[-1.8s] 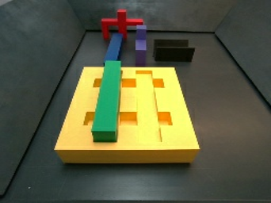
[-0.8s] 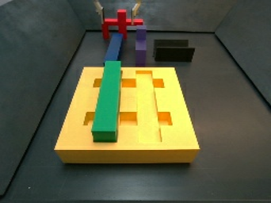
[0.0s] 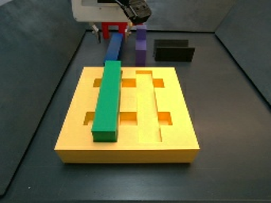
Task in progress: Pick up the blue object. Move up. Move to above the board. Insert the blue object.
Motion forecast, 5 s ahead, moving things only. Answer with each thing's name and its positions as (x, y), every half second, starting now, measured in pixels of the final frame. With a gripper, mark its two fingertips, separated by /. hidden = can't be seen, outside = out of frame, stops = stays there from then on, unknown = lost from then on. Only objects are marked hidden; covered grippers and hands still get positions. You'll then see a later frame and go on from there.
robot gripper: (100, 42)/(126, 42) (98, 46)/(124, 46) (98, 46)/(124, 46) (98, 45)/(124, 45) (97, 43)/(123, 43) (96, 43)/(122, 44) (96, 46)/(123, 47) (97, 49)/(123, 50) (98, 49)/(125, 50) (99, 51)/(127, 52) (99, 53)/(126, 54)

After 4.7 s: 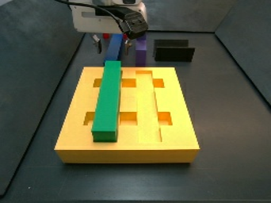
blue bar: (114, 50) (114, 50) (112, 50) (113, 49) (113, 49) (112, 44) hidden hidden hidden hidden hidden
robot gripper: (100, 53)/(127, 54) (99, 54)/(126, 55) (105, 56)/(119, 57) (106, 54)/(120, 55) (106, 54)/(120, 55) (105, 49)/(120, 50) outside outside outside outside outside

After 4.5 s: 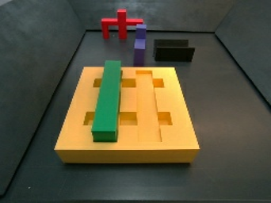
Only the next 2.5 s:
blue bar: hidden hidden hidden (137, 27) (145, 63) (148, 89)
robot gripper: outside outside outside (119, 37)/(153, 39) (130, 74)/(160, 75) (134, 99)/(162, 99)

